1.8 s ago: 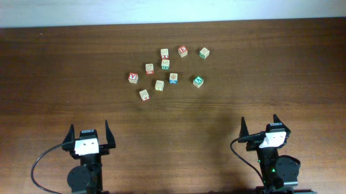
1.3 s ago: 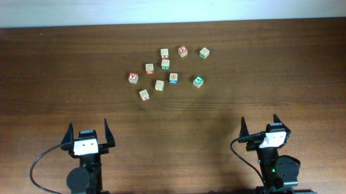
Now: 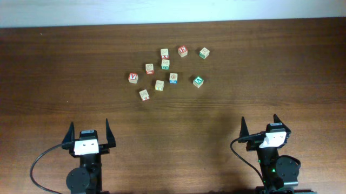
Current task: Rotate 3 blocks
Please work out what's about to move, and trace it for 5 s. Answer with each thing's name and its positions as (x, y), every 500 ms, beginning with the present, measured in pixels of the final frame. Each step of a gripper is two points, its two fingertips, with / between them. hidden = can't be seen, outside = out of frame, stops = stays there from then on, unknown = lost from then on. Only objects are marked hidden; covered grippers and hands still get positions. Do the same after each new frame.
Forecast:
green V wooden block: (198, 82) (198, 82) (198, 82) (198, 82) (198, 82) (198, 82) (198, 82) (204, 86) (212, 91) (212, 109) (207, 130)
robot's left gripper: (74, 123)/(105, 120) (74, 123)/(105, 120) (74, 123)/(105, 120) (74, 119)/(107, 117) (82, 81)/(114, 87) (90, 68)/(117, 70) (72, 74)/(102, 68) (69, 75)/(98, 67) stops
robot's right gripper: (243, 119)/(272, 115) (243, 118)/(272, 115) (243, 118)/(272, 115) (247, 117)/(278, 113) (247, 95)/(279, 87) (208, 63)/(225, 61) (192, 67)/(208, 74) (194, 78)/(202, 81) (200, 77)/(207, 77) (202, 124)/(208, 124) (198, 126)/(213, 125)

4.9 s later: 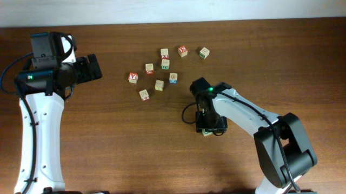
blue-sided wooden block: (174, 78) (174, 78) (175, 80) (177, 82) (190, 82) (189, 120) (192, 135) (193, 135) (195, 134) (201, 131) (203, 130)
robot's right gripper: (201, 131)/(215, 131) (167, 62)/(185, 61) (166, 73)/(179, 72) (172, 77)/(177, 77) (186, 82)/(192, 81) (186, 116)/(191, 115) (187, 131)/(196, 129) (177, 131)/(184, 128) (179, 139)/(187, 137) (188, 131)/(195, 130) (172, 100)/(187, 98)

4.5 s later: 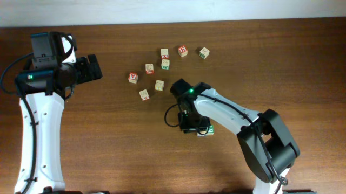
green V wooden block: (210, 130) hidden hidden hidden (216, 129) stops
blue-sided wooden block: (201, 131) (203, 130) (205, 130) (207, 129) stops
yellow-sided wooden block: (159, 86) hidden hidden hidden (191, 114) (192, 121) (195, 131) (197, 131) (199, 130) stops
robot's right gripper: (188, 131)/(195, 130) (172, 100)/(187, 98) (151, 77)/(169, 78) (155, 82)/(163, 83) (178, 88)/(185, 87) (190, 128)/(196, 128) (190, 126)/(199, 125) (181, 135)/(182, 135) (189, 133)/(190, 132) (191, 128)/(192, 128) (230, 127)/(231, 127)

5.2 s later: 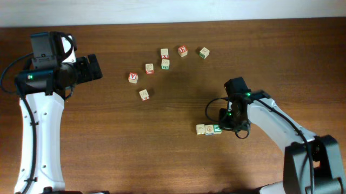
green V wooden block: (217, 129) (205, 129) (199, 128) hidden hidden hidden hidden hidden hidden hidden (197, 127)
blue-sided wooden block: (209, 130) (197, 129) (191, 129) hidden hidden hidden hidden hidden hidden hidden (189, 128)
yellow-sided wooden block: (201, 129) (189, 128) (183, 128) hidden (182, 128) stops
robot's right gripper: (225, 126)/(226, 126) (212, 128)/(213, 128) (203, 124)/(204, 124) (182, 130)/(182, 130) (192, 139)/(192, 139) (192, 136)/(192, 136) (198, 135)/(198, 135) (198, 132)/(199, 132) (206, 119)/(206, 119) stops

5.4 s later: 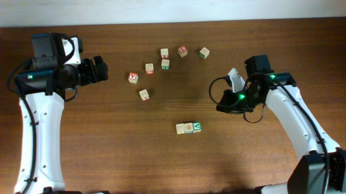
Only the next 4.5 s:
robot's left gripper: (78, 74)/(106, 67) (136, 96)/(136, 96) (163, 118)/(163, 118) (161, 117)/(161, 117) (168, 124)/(168, 124) (169, 126)/(169, 126) (171, 128)/(171, 128) stops
robot's right gripper: (217, 108)/(219, 108) (213, 113)/(217, 113) (208, 121)/(210, 121) (200, 127)/(202, 127) stops

